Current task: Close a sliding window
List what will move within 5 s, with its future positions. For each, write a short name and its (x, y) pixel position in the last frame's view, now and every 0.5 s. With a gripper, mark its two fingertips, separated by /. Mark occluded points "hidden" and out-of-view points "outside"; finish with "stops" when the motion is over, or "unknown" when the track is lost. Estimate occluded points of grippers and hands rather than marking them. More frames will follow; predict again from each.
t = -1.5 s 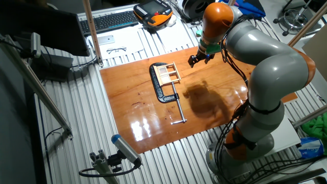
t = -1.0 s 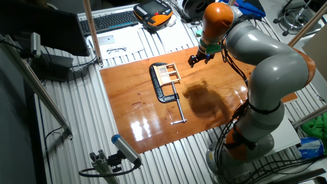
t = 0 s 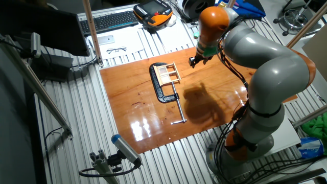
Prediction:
gripper: (192, 67)/(202, 64) (194, 67)/(199, 65) (193, 68)/(193, 67) (188, 69)/(188, 69) (182, 69)/(182, 69) (179, 69)/(179, 69) (178, 70)/(178, 70) (178, 70)/(178, 70) (178, 70)/(178, 70) (177, 71)/(177, 71) (172, 72)/(172, 72)

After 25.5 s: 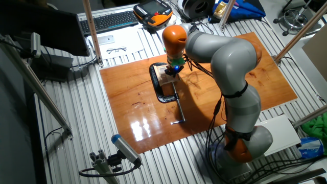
gripper: (173, 76)/(173, 76) (173, 76)/(173, 76) (169, 76)/(169, 76) (164, 79)/(164, 79) (165, 79)/(165, 79) (165, 79)/(165, 79) stops

